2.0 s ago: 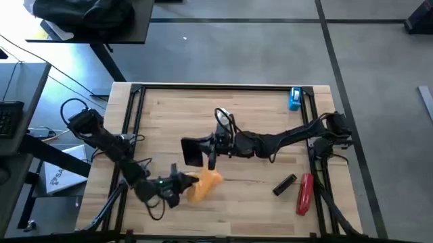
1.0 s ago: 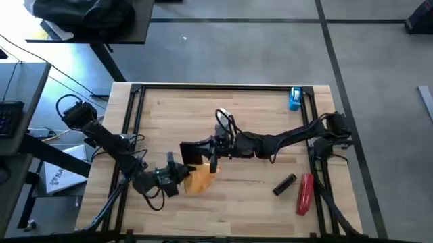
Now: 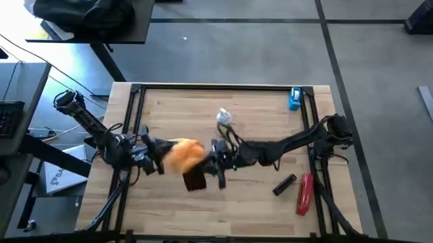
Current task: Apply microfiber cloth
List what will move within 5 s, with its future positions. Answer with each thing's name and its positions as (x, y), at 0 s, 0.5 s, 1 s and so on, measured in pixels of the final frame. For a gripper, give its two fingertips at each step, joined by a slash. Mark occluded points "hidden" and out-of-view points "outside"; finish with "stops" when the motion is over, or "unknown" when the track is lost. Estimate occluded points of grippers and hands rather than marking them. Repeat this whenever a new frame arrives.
orange microfiber cloth: (183, 156) (181, 155) (185, 159) (187, 157) (187, 159) (198, 181) (201, 180) (198, 159) stops
black smartphone: (194, 175) (194, 165) (194, 160) (195, 158) (195, 158) (194, 150) (198, 156) (195, 170) (190, 172) (190, 175) (197, 171)
left gripper: (178, 141)/(177, 144) (176, 155)/(176, 157) (185, 165)/(185, 167) (187, 160)/(187, 163) (189, 163)/(189, 165) (195, 178)/(193, 181) (194, 169)/(192, 174) (190, 152)/(189, 158) (193, 151)/(190, 157) (200, 146)/(197, 149) (209, 145)/(206, 148)
right gripper: (192, 166)/(193, 169) (192, 154)/(192, 158) (190, 148)/(190, 151) (189, 145)/(189, 148) (189, 146)/(189, 149) (192, 142)/(192, 146) (195, 153)/(195, 156) (192, 172)/(192, 176) (187, 181)/(187, 185) (187, 189)/(187, 192) (193, 185)/(192, 188)

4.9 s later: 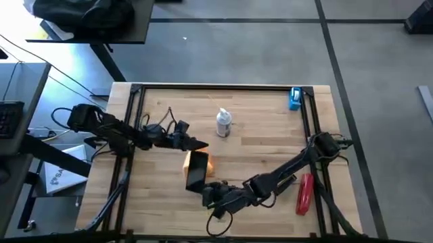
orange microfiber cloth: (198, 162) (198, 162) (198, 162) (198, 162) (198, 162) (198, 162) (197, 162) (196, 161) (191, 170) (181, 159) (178, 158)
black smartphone: (197, 171) (197, 168) (196, 169) (195, 171) (194, 165) (190, 132) (173, 130) (172, 142) (173, 149) (176, 149) (184, 145)
left gripper: (208, 144)/(206, 146) (209, 148)/(206, 152) (206, 152)/(204, 156) (205, 153)/(203, 156) (201, 146)/(200, 150) (190, 116)/(190, 120) (173, 115)/(173, 119) (171, 130)/(171, 133) (175, 137)/(174, 141) (179, 138)/(179, 142) (187, 137)/(187, 141)
right gripper: (193, 186)/(192, 189) (192, 181)/(191, 184) (192, 183)/(191, 186) (192, 184)/(191, 187) (193, 179)/(190, 183) (196, 172)/(196, 179) (196, 163)/(195, 173) (192, 162)/(192, 167) (193, 172)/(192, 175) (181, 157)/(180, 160) (177, 153)/(177, 155)

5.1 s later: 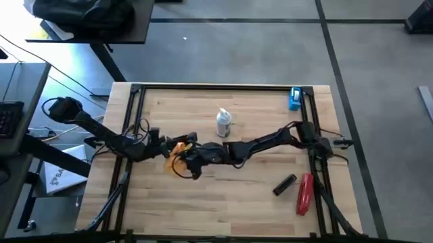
orange microfiber cloth: (178, 159) (187, 142) (192, 156) (189, 164) (190, 169) (182, 167) (182, 174) (178, 172) (179, 177) (177, 171) (179, 177)
black smartphone: (186, 144) (177, 158) (176, 153) (179, 144) (181, 142) (181, 140) (176, 145) (176, 150) (173, 154) (170, 156) (168, 154)
left gripper: (189, 137)/(189, 140) (178, 144)/(177, 147) (177, 141)/(176, 145) (180, 136)/(181, 139) (183, 134)/(183, 138) (181, 133)/(181, 136) (178, 138)/(178, 141) (179, 142)/(179, 145) (174, 144)/(174, 147) (172, 144)/(172, 148) (170, 143)/(170, 146)
right gripper: (177, 153)/(177, 155) (187, 140)/(187, 143) (187, 146)/(186, 149) (174, 148)/(174, 151) (175, 149)/(175, 152) (175, 144)/(175, 147) (174, 157)/(174, 160) (173, 153)/(173, 156) (173, 161)/(173, 163) (172, 151)/(172, 154) (173, 159)/(173, 161)

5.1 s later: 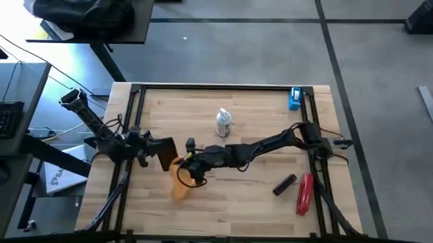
orange microfiber cloth: (180, 179) (178, 177) (175, 167) (174, 167) (173, 167) (172, 167) (172, 167) (173, 167) (166, 162) (175, 172) (183, 175)
black smartphone: (168, 154) (167, 152) (168, 150) (170, 141) (167, 139) (164, 137) (162, 135) (162, 138) (162, 141) (160, 143) (170, 164)
left gripper: (169, 142)/(169, 146) (168, 141)/(168, 144) (169, 138)/(170, 142) (169, 132)/(170, 135) (165, 128)/(165, 131) (160, 124)/(161, 127) (156, 121)/(157, 125) (158, 124)/(159, 128) (165, 130)/(166, 134) (156, 130)/(157, 134) (173, 153)/(173, 156)
right gripper: (173, 161)/(173, 164) (171, 158)/(171, 161) (168, 149)/(168, 151) (166, 155)/(166, 157) (166, 155)/(166, 158) (166, 156)/(166, 158) (167, 154)/(167, 157) (168, 144)/(168, 147) (167, 133)/(167, 136) (181, 155)/(179, 164) (187, 158)/(186, 173)

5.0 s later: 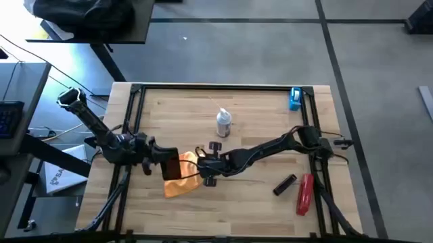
orange microfiber cloth: (183, 175) (185, 174) (185, 174) (185, 174) (185, 174) (186, 174) (188, 173) (190, 172) (191, 170) (196, 168) (199, 165)
black smartphone: (170, 164) (176, 167) (178, 166) (179, 166) (182, 166) (194, 164) (214, 161) (223, 165) (226, 174) (224, 176) (219, 176)
left gripper: (173, 153)/(173, 156) (177, 157)/(176, 161) (175, 156)/(174, 161) (173, 156)/(172, 161) (169, 157)/(167, 166) (170, 160)/(167, 174) (187, 163)/(186, 176) (194, 165)/(193, 176) (195, 167)/(192, 174) (198, 164)/(197, 167) (205, 159)/(205, 162)
right gripper: (187, 158)/(186, 173) (188, 164)/(186, 177) (184, 168)/(183, 176) (183, 168)/(182, 173) (185, 167)/(185, 171) (196, 166)/(195, 170) (212, 161)/(210, 165) (219, 164)/(218, 168) (222, 172)/(221, 176) (220, 173)/(219, 177) (215, 174)/(214, 178)

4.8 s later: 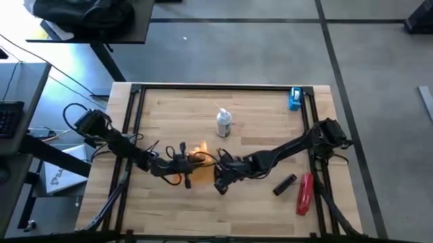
orange microfiber cloth: (198, 165) (202, 164) (195, 164) (189, 164) (185, 162) (192, 164) (190, 162) (186, 159) (185, 165) (190, 166) (194, 163)
black smartphone: (220, 175) (217, 179) (213, 176) (209, 173) (205, 171) (210, 174) (207, 173) (201, 171) (202, 168) (205, 166) (208, 167)
left gripper: (205, 159)/(204, 162) (206, 159)/(206, 161) (199, 160)/(199, 163) (192, 161)/(192, 164) (185, 162)/(185, 165) (195, 161)/(195, 164) (191, 161)/(191, 163) (182, 161)/(183, 163) (177, 164)/(178, 167) (186, 161)/(186, 163) (192, 153)/(193, 156)
right gripper: (216, 172)/(215, 175) (214, 178)/(213, 181) (211, 178)/(211, 181) (208, 178)/(209, 181) (206, 178)/(208, 181) (209, 178)/(209, 181) (208, 178)/(209, 181) (206, 179)/(207, 182) (207, 176)/(208, 180) stops

